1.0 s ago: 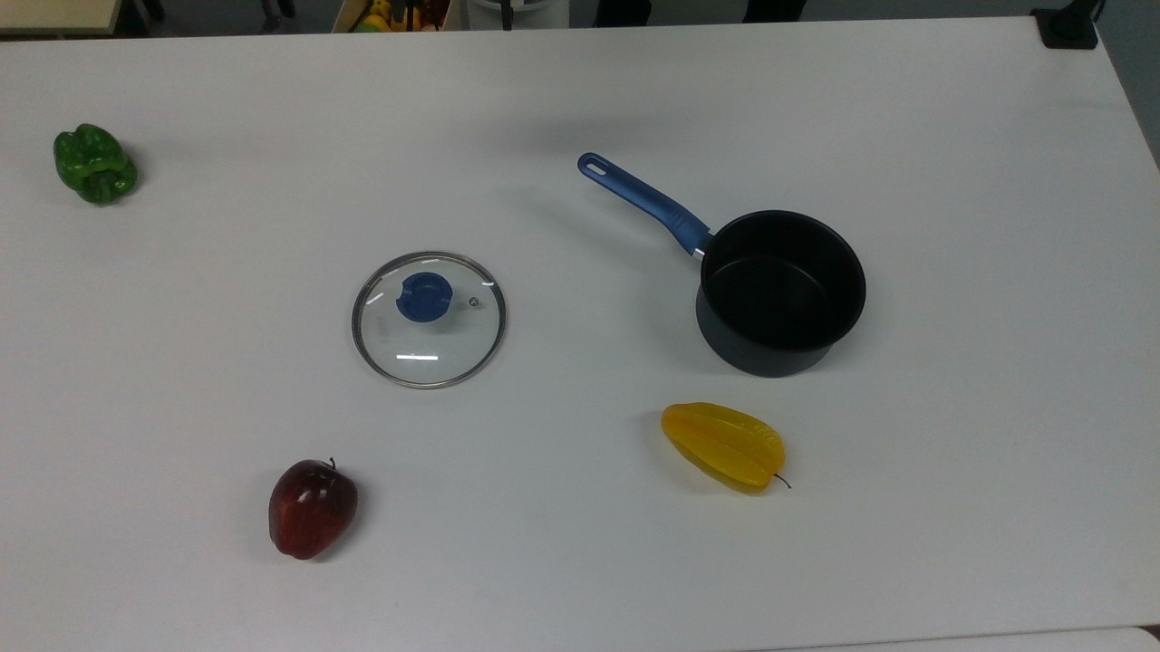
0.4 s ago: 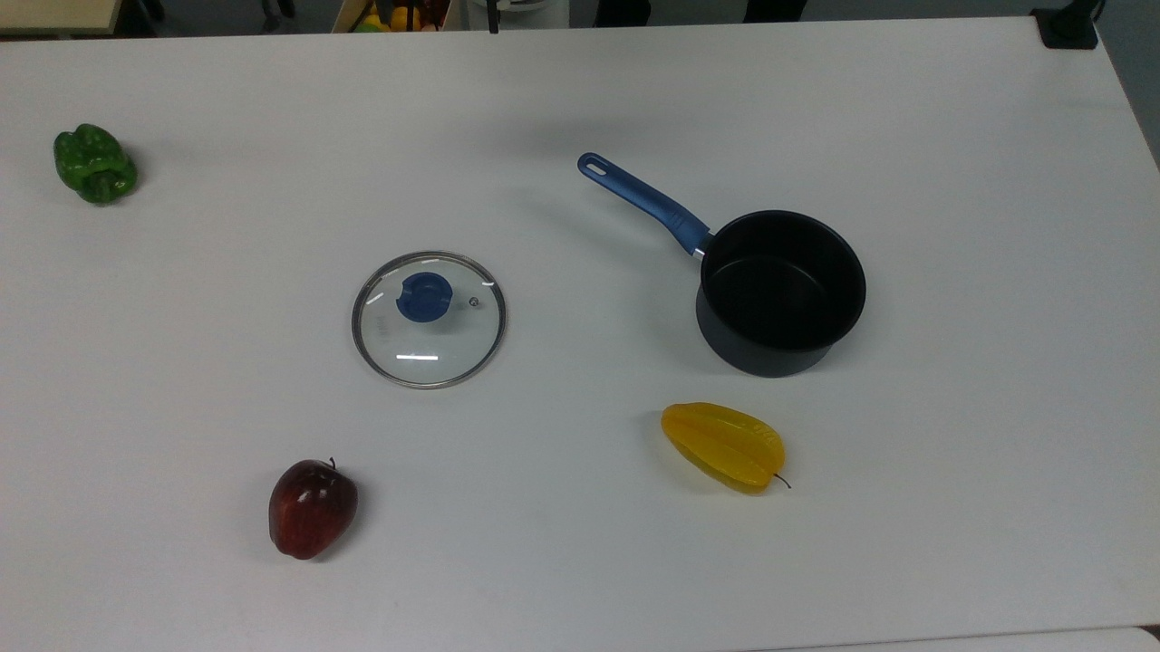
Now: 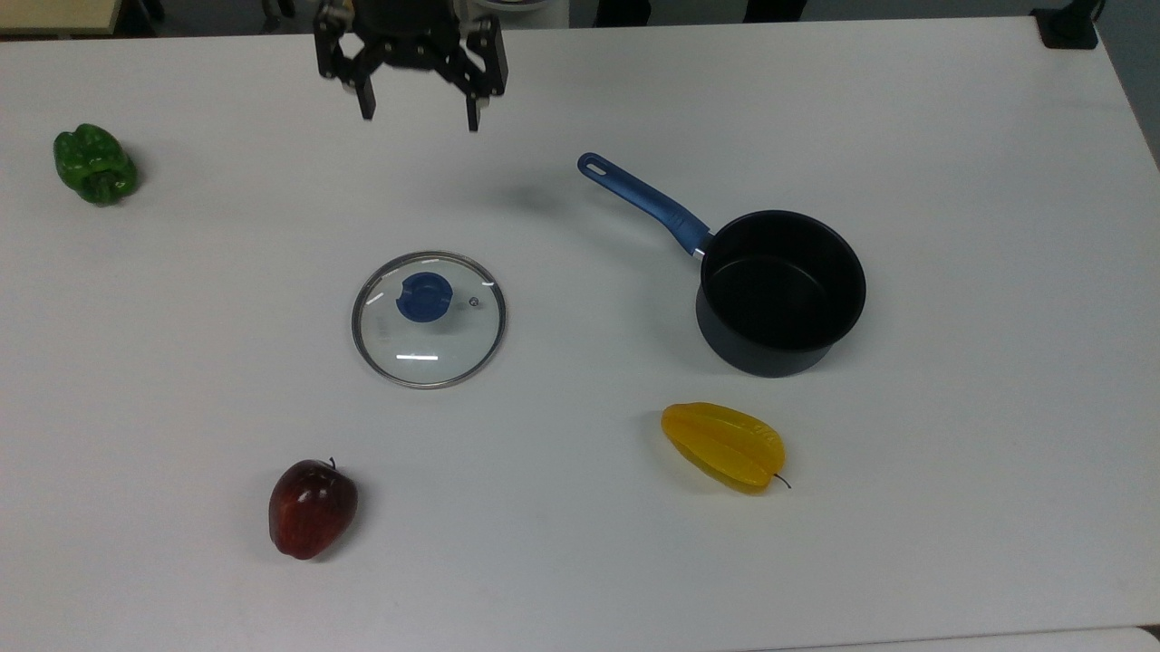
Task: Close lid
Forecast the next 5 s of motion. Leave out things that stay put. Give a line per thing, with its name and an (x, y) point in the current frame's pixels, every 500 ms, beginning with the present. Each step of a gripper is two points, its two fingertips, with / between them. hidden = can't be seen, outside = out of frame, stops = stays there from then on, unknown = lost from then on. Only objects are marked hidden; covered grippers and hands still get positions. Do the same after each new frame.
glass lid with blue knob: (430, 319) (430, 319) (428, 319) (425, 319) (424, 313) (492, 272) (714, 234) (794, 272) stops
gripper: (373, 112)/(470, 121) (370, 222)/(455, 233) (379, 280)/(458, 291) (390, 292)/(453, 302) (397, 290)/(447, 300) (453, 245)/(509, 255) (690, 207)/(747, 203) (775, 247)/(830, 237) (776, 258)/(829, 248) stops

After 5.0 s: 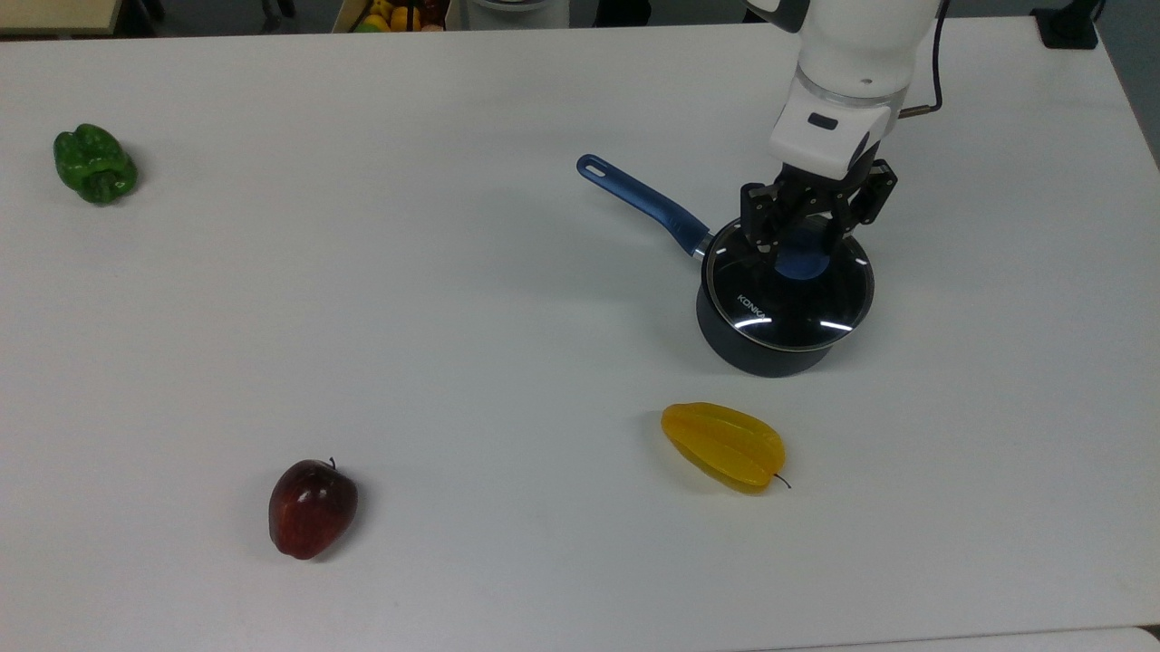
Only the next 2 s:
gripper: (771, 259)/(827, 249) (761, 253)/(844, 238) (654, 210)/(748, 207) (432, 99)/(533, 112) (347, 6)/(447, 21)

